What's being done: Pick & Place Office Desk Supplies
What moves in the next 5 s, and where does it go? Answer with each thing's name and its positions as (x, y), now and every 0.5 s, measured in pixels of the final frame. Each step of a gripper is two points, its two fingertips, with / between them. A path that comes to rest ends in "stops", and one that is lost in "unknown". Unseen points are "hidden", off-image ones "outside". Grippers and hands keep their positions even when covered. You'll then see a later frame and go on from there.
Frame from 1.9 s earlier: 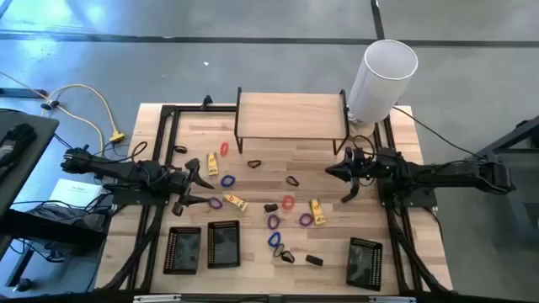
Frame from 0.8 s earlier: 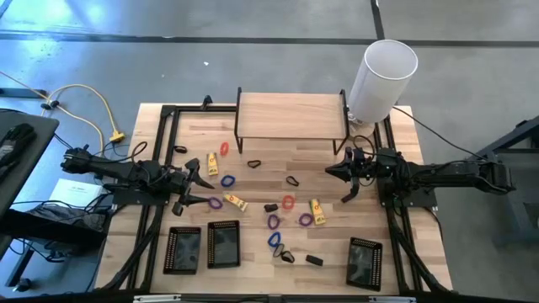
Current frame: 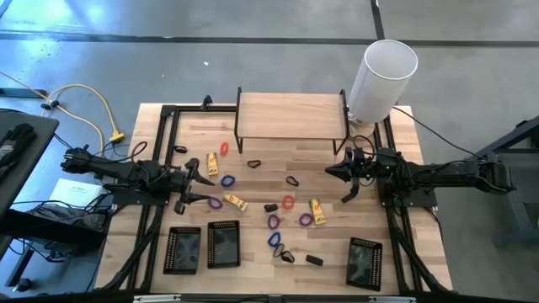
robot's left gripper: (215, 186)/(211, 198) (209, 189)/(203, 201) (206, 178)/(201, 190) (208, 169)/(204, 182) (210, 162)/(205, 177) (226, 173)/(221, 184) (231, 178)/(226, 187) (229, 176)/(223, 186) (231, 165)/(228, 174) stops
robot's right gripper: (325, 170)/(325, 170) (326, 164)/(326, 164) (329, 163)/(329, 163) (336, 166)/(336, 165) (353, 172)/(353, 172) (372, 190)/(372, 190) (353, 188)/(353, 188) (344, 178)/(344, 178) (348, 189)/(353, 183) (346, 196)/(356, 187) (342, 200)/(352, 193)

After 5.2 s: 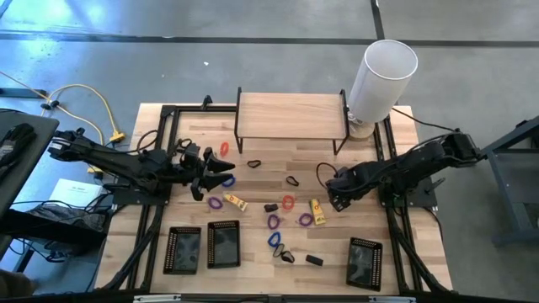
robot's left gripper: (236, 167)/(234, 176) (238, 169)/(237, 178) (238, 169)/(237, 178) (238, 169)/(237, 178) (238, 169)/(237, 178) (239, 157)/(239, 165) (242, 150)/(243, 158) (249, 155)/(249, 163) (250, 167)/(249, 175) stops
robot's right gripper: (344, 199)/(354, 192) (342, 202)/(353, 195) (345, 199)/(351, 195) (347, 195)/(348, 195) (353, 192)/(353, 191) (360, 206)/(360, 206) (376, 262)/(376, 262) (367, 271)/(367, 271) (366, 272)/(366, 272) (368, 272)/(371, 268) (365, 261)/(371, 252)

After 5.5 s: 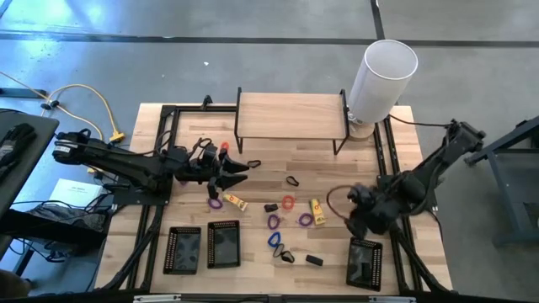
robot's left gripper: (250, 170)/(248, 178) (249, 180)/(246, 188) (248, 172)/(249, 183) (242, 181)/(244, 191) (242, 182)/(244, 191) (242, 183)/(244, 192) (241, 186)/(243, 195) stops
robot's right gripper: (344, 222)/(349, 214) (322, 193)/(328, 186) (314, 188)/(320, 182) (313, 188)/(321, 183) (312, 191)/(320, 188) (307, 194)/(322, 189) (304, 208)/(322, 204) (309, 205)/(324, 201) (307, 210)/(322, 205) (309, 209)/(320, 205) (311, 208)/(318, 205)

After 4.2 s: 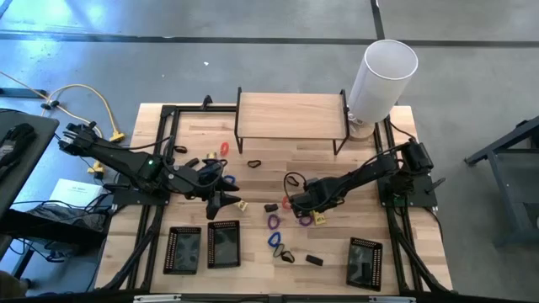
yellow glue tube: (318, 211) (317, 212) (315, 213) (302, 215) (284, 215) (283, 221) (281, 221) (279, 219) stops
robot's left gripper: (240, 189)/(242, 199) (240, 189)/(242, 199) (240, 189)/(242, 198) (243, 186)/(245, 196) (260, 177)/(259, 188) (262, 185)/(261, 200) (268, 202)/(263, 215) (272, 201)/(268, 215) (276, 204)/(271, 217) (276, 205)/(270, 218) (273, 210)/(272, 213)
robot's right gripper: (307, 209)/(322, 205) (310, 209)/(319, 205) (310, 211)/(317, 208) (293, 212)/(298, 208) (275, 217)/(277, 212) (275, 221)/(277, 217) (274, 218)/(275, 214) (271, 213)/(272, 210) (269, 215)/(270, 213) stops

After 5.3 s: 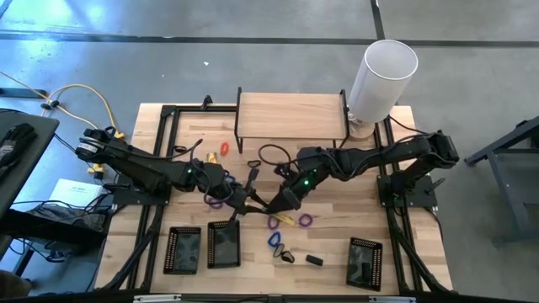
yellow glue tube: (280, 216) (263, 210) (215, 221) (172, 243) (168, 245) (180, 248) (180, 251) (181, 248) (181, 245) (184, 249) (184, 249)
robot's left gripper: (273, 211)/(272, 213) (252, 206)/(252, 208) (209, 222)/(210, 223) (167, 247)/(169, 247) (164, 239)/(165, 240) (177, 245)/(180, 246) (178, 249)/(180, 250) (177, 247)/(182, 250) (190, 236)/(195, 237) (210, 211)/(213, 212) (228, 183)/(230, 187)
robot's right gripper: (266, 212)/(267, 208) (259, 199)/(261, 189) (258, 184)/(260, 173) (267, 195)/(267, 182) (268, 196)/(267, 183) (268, 198)/(268, 185) (270, 199)/(269, 186) (270, 200)/(269, 186) (271, 201)/(270, 188) (272, 207)/(271, 193) (273, 201)/(276, 188)

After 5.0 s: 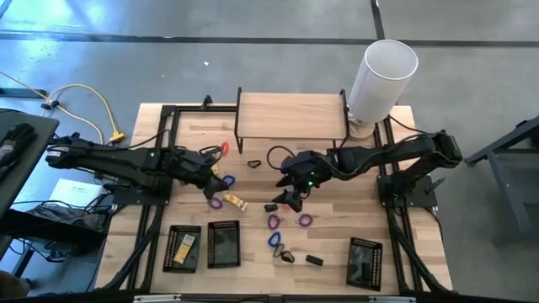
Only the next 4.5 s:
robot's left gripper: (228, 183)/(230, 187) (217, 192)/(217, 197) (211, 189)/(211, 194) (214, 193)/(213, 199) (216, 195)/(215, 201) (212, 196)/(211, 201) (212, 198)/(212, 198) (208, 195)/(208, 195) (198, 196)/(198, 196) (193, 201)/(193, 201)
robot's right gripper: (273, 201)/(276, 188) (279, 202)/(285, 189) (279, 199)/(285, 187) (279, 198)/(284, 186) (279, 199)/(285, 187) (279, 199)/(285, 187) (279, 199)/(285, 187) (279, 198)/(286, 186) (277, 191)/(285, 178) (279, 199)/(285, 185)

